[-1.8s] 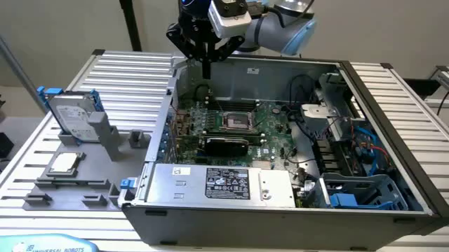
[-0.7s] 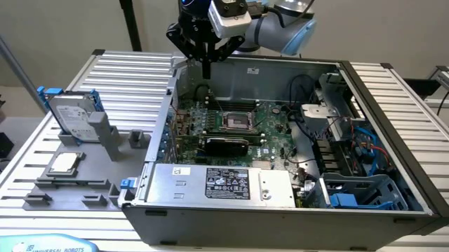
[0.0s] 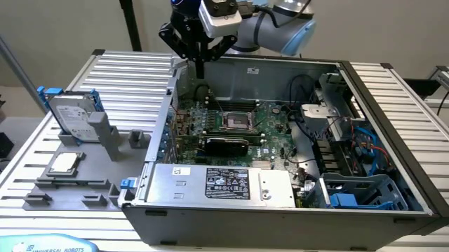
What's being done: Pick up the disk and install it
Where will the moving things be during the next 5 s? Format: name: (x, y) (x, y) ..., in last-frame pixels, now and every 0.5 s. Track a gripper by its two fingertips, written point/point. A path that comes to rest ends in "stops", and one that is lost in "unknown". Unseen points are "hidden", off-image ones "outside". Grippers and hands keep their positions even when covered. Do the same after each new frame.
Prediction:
gripper: (201, 76)/(201, 76) (189, 75)/(189, 75) (177, 75)/(177, 75) (165, 74)/(165, 74) (153, 73)/(152, 73) (141, 72)/(140, 72) (129, 71)/(129, 71) (117, 70)/(117, 69) (106, 69)/(105, 69) (95, 69)/(94, 69) (84, 70)/(83, 70)

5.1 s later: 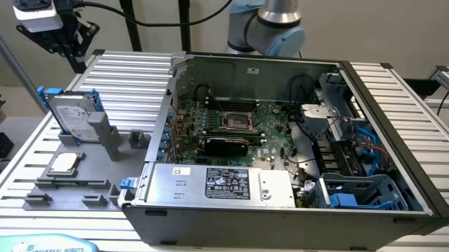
gripper: (81, 70)/(81, 70) (70, 70)/(70, 70) (59, 70)/(59, 70) (51, 71)/(50, 71) (46, 71)/(46, 71) stops

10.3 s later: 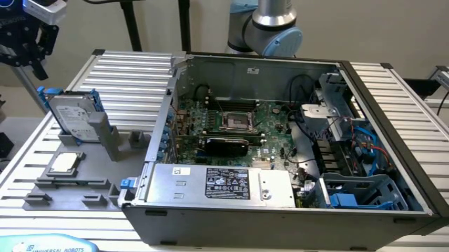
gripper: (43, 76)/(42, 77) (43, 77)/(42, 77) (43, 78)/(42, 78) (43, 78)/(42, 78) (43, 78)/(43, 79) (45, 79)/(44, 79) (45, 79)/(45, 79) (47, 80)/(47, 80) (52, 81)/(52, 81) stops

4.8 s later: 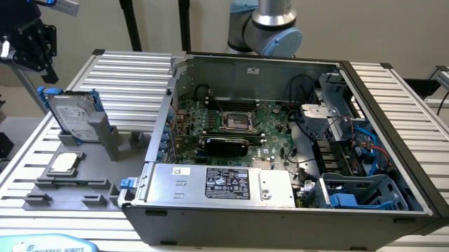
gripper: (52, 80)/(52, 81) (54, 78)/(49, 84) (57, 77)/(47, 88) (58, 79)/(47, 92) (60, 82)/(49, 95) (61, 85)/(50, 98) (62, 86)/(51, 99) (63, 88)/(52, 101) (64, 91)/(54, 104) (66, 95)/(55, 108) (67, 97)/(57, 111)

